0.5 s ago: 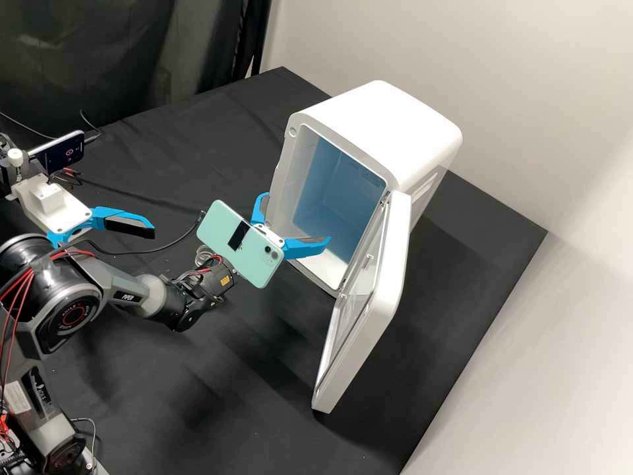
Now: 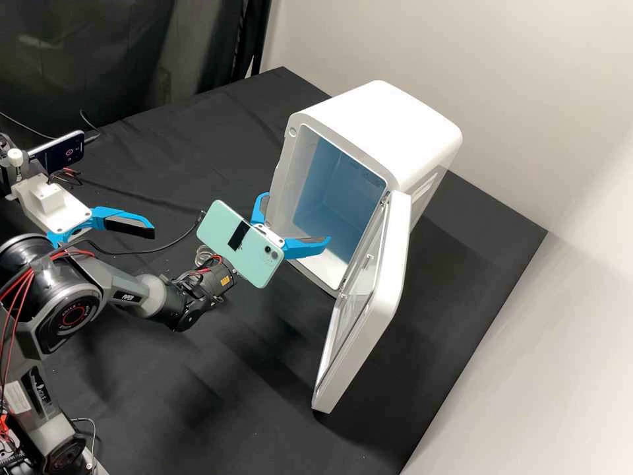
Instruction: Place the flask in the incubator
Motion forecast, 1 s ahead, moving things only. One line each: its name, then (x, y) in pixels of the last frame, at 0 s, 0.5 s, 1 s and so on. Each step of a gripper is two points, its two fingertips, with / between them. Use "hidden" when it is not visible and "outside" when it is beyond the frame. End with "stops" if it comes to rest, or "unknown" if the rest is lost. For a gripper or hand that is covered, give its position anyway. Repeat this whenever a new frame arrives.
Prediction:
robot's left gripper: (63, 278)/(147, 227) (57, 263)/(139, 218) (47, 253)/(128, 213)

